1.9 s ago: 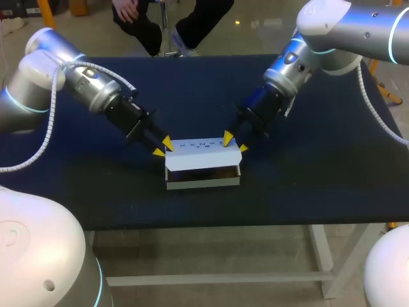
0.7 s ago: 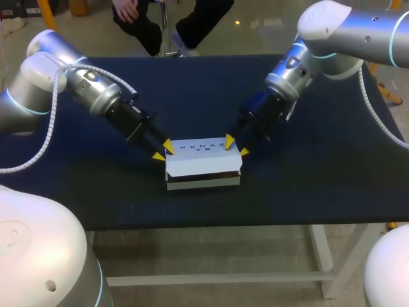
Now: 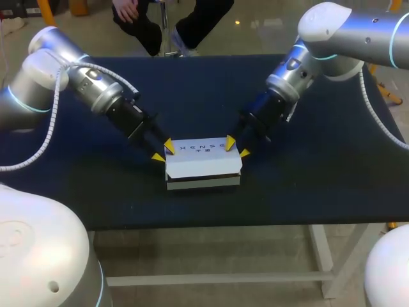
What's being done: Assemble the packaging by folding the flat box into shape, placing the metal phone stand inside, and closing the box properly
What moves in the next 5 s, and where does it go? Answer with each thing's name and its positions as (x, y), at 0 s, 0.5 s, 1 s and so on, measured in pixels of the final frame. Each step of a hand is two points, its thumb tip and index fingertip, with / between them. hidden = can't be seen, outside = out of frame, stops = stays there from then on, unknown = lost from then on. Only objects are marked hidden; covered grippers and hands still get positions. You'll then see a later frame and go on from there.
robot's left gripper: (166, 154) (164, 153) (159, 146) (158, 130) (170, 132) (171, 143) (174, 144) (178, 151) (183, 159) (187, 160) (188, 160)

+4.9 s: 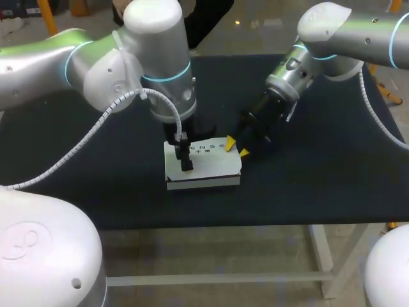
robot's left gripper: (187, 159) (189, 159) (190, 159) (191, 160) (190, 162) (190, 166) (191, 168) stops
robot's right gripper: (235, 153) (235, 153) (235, 152) (235, 153) (237, 153) (244, 155) (250, 156) (245, 160) (239, 165) stops

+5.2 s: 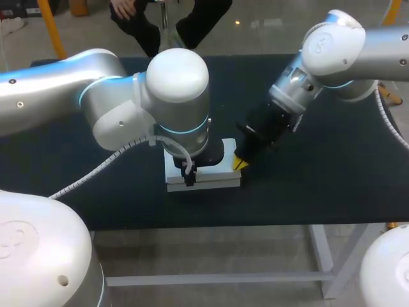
human hand: (134, 3)/(134, 15) (131, 2)/(132, 15) (120, 4)/(119, 17) outside outside outside outside outside outside outside outside
robot's left gripper: (190, 171) (189, 170) (174, 165) (175, 170) (175, 174) (177, 173) (176, 175) (181, 170) (190, 176) (191, 176) (206, 191)
robot's right gripper: (238, 167) (237, 167) (237, 167) (237, 168) (236, 172) (236, 169) (239, 174) (245, 161) (278, 143) (293, 140) (310, 136)

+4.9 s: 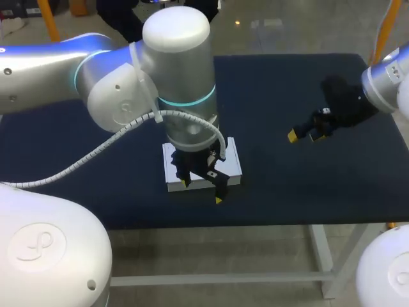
white cardboard box: (203, 164) (203, 164) (203, 164) (201, 163) (200, 153) (199, 138) (196, 120) (192, 102) (188, 89) (187, 82) (187, 82)
robot's left gripper: (202, 189) (210, 201) (211, 198) (210, 188) (206, 176) (205, 158) (200, 138) (194, 117) (189, 103) (189, 96) (193, 95)
robot's right gripper: (306, 136) (324, 140) (332, 140) stops

